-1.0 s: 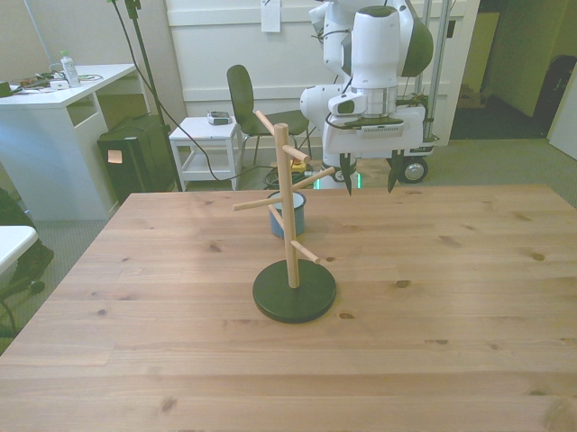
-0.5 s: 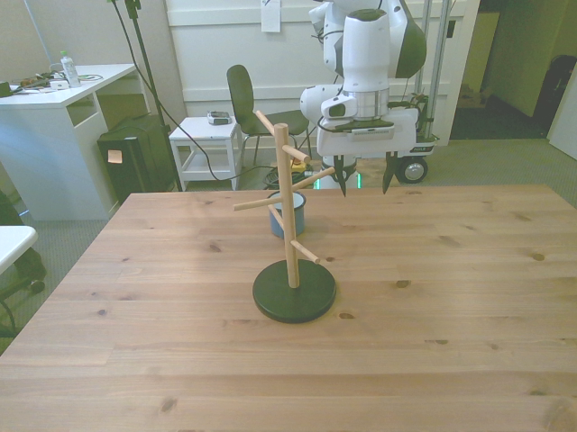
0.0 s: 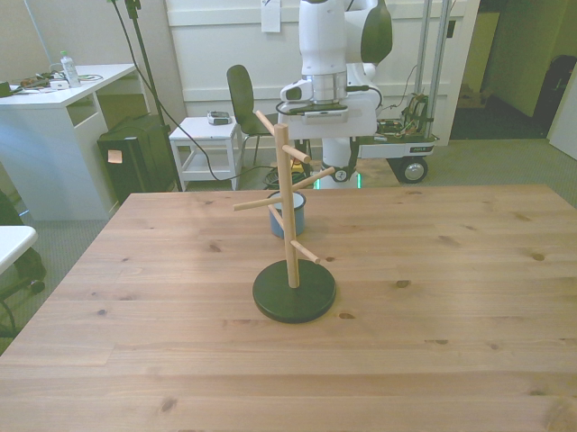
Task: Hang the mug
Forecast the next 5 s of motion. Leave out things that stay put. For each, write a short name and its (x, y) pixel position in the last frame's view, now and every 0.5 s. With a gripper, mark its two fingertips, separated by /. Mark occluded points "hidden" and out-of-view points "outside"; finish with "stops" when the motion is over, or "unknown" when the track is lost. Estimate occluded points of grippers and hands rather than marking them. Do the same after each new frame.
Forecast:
blue enamel mug: (288, 214) (288, 214) (285, 215) (284, 216) (284, 216) (282, 216) (281, 216) (293, 204) (320, 183) (344, 177) (359, 172)
gripper: (311, 177)/(346, 176) (281, 184)/(316, 185) (273, 203)/(307, 203) (276, 209)/(310, 209) (282, 210)/(311, 210) (291, 211)/(303, 211) (298, 211)/(299, 211) (308, 202)/(309, 202) (340, 177)/(340, 177) (366, 175)/(366, 175) (377, 167)/(377, 167)

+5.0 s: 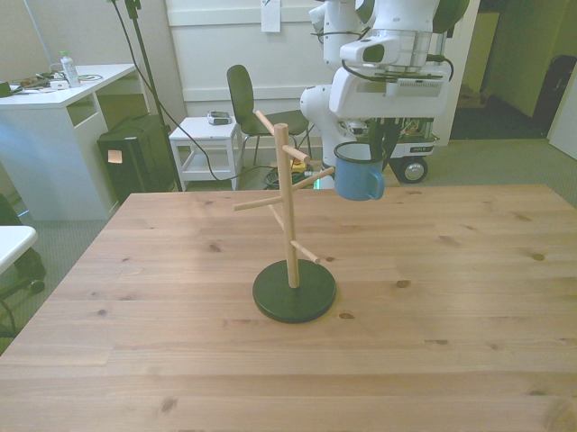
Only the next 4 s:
blue enamel mug: (359, 172) (352, 165) (346, 165) (334, 164) (329, 166) (329, 159) (310, 161) (294, 163) (290, 165)
gripper: (377, 167)/(377, 167) (372, 161)/(372, 161) (366, 161)/(366, 161) (355, 160)/(355, 160) (350, 162)/(350, 162) (350, 156)/(350, 156) (331, 157)/(331, 157) (316, 159)/(316, 159) (314, 159)/(315, 159)

